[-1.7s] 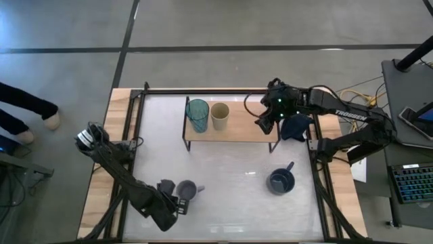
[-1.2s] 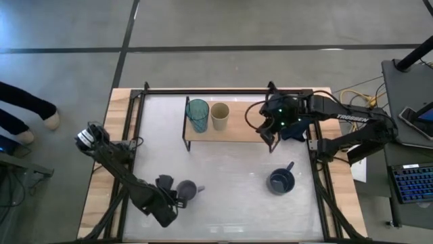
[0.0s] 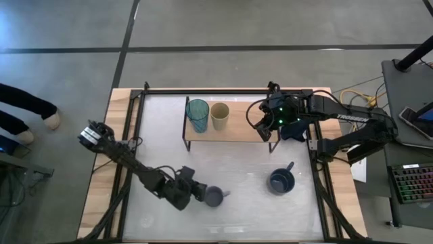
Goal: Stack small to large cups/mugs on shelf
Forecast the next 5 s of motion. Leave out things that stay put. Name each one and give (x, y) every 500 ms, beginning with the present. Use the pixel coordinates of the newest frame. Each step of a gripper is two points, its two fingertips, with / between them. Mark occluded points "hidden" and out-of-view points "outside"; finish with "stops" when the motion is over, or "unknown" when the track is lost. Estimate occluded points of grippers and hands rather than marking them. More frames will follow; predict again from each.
robot's left gripper: (206, 185)/(206, 185) (198, 184)/(198, 184) (193, 186)/(193, 186) (192, 207)/(192, 207) (200, 210)/(200, 210) (205, 205)/(205, 205) (207, 201)/(207, 201) (211, 189)/(211, 189) (213, 187)/(213, 187) (213, 187)/(213, 187) (201, 186)/(201, 186)
robot's right gripper: (253, 127)/(253, 127) (258, 131)/(258, 131) (252, 153)/(252, 153) (233, 176)/(233, 176) (226, 189)/(226, 189) (223, 187)/(223, 187) (226, 191)/(226, 191) (230, 200)/(230, 200) (226, 202)/(226, 202) (232, 204)/(232, 203) (231, 197)/(233, 195)

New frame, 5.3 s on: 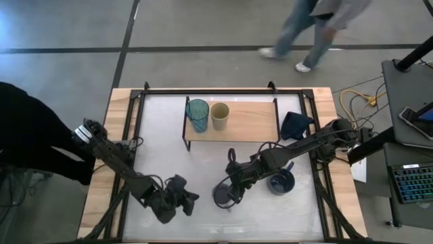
lavender mug: (223, 195) (222, 195) (223, 195) (224, 193) (225, 192) (225, 192) (225, 192) (229, 186) (235, 176) (240, 147) (245, 133)
robot's left gripper: (199, 196)/(199, 196) (211, 209)/(211, 209) (214, 202)/(214, 202) (215, 198)/(215, 198) (215, 195)/(215, 195) (214, 192)/(214, 192) (213, 192)/(213, 192) (208, 188)/(208, 188) (204, 187)/(204, 187) (203, 186)/(203, 186) (194, 188)/(194, 188)
robot's right gripper: (230, 194)/(233, 189) (228, 190)/(232, 185) (227, 187)/(230, 182) (229, 193)/(233, 188) (228, 190)/(232, 186) (229, 192)/(232, 188) (229, 191)/(232, 187) (230, 186)/(230, 185) (237, 175)/(237, 175) (249, 140)/(249, 140) (261, 121)/(261, 121)

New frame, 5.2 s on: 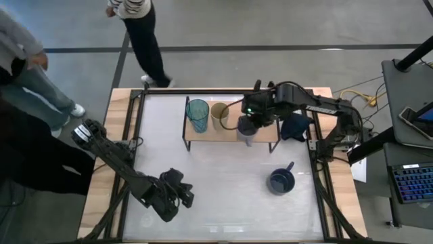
lavender mug: (247, 129) (243, 126) (241, 123) (239, 122) stops
robot's right gripper: (256, 124)/(256, 124) (252, 118)/(252, 117) (249, 117)/(249, 117) (247, 116)/(248, 116) (245, 115)/(249, 114) (247, 106)/(252, 104) (255, 124)/(259, 121) (275, 155)/(278, 151) (297, 168)/(302, 165) (296, 184)/(301, 182) (291, 186)/(297, 185)

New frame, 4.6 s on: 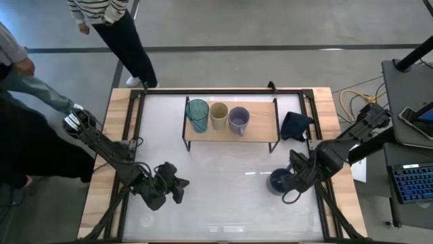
dark blue mug: (281, 181) (281, 181) (279, 183) (277, 185) (271, 190) (271, 193) (276, 196) (278, 197) (277, 197) (277, 200) (275, 203)
robot's right gripper: (293, 186)/(298, 185) (290, 186)/(296, 185) (290, 186)/(295, 185) (290, 188)/(291, 188) (283, 190)/(284, 190) (283, 193)/(284, 193) (287, 191)/(288, 191) (288, 182)/(291, 181) (283, 178)/(283, 178) (268, 181)/(268, 181) (256, 191)/(256, 191)

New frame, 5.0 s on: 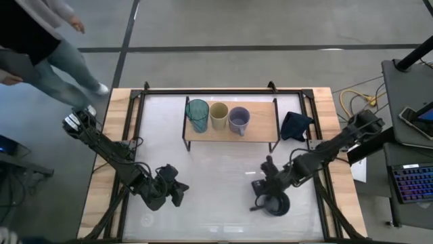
dark blue mug: (275, 203) (275, 203) (275, 203) (274, 203) (274, 203) (274, 203) (266, 192) (261, 190) stops
robot's right gripper: (256, 191)/(256, 191) (268, 183)/(268, 183) (270, 194)/(272, 193) (281, 203)/(287, 202) (284, 208)/(290, 206) (284, 202)/(288, 201) (274, 185)/(275, 185) (262, 180)/(262, 180) (263, 181)/(264, 179) (263, 182)/(264, 178) (255, 171)/(259, 166)

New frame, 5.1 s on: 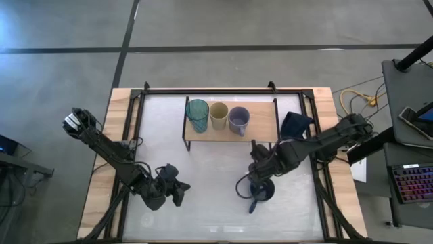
dark blue mug: (261, 190) (261, 190) (261, 190) (260, 190) (262, 190) (261, 187) (263, 175) (265, 159) (263, 140) (266, 129) (266, 124)
robot's right gripper: (256, 170)/(261, 165) (270, 182)/(277, 180) (270, 186)/(277, 186) (270, 193)/(277, 194) (271, 192)/(275, 192) (272, 186)/(273, 185) (275, 176)/(276, 176) (274, 151)/(274, 151) (273, 132)/(273, 132) (275, 118)/(275, 117) (275, 116)/(275, 116)

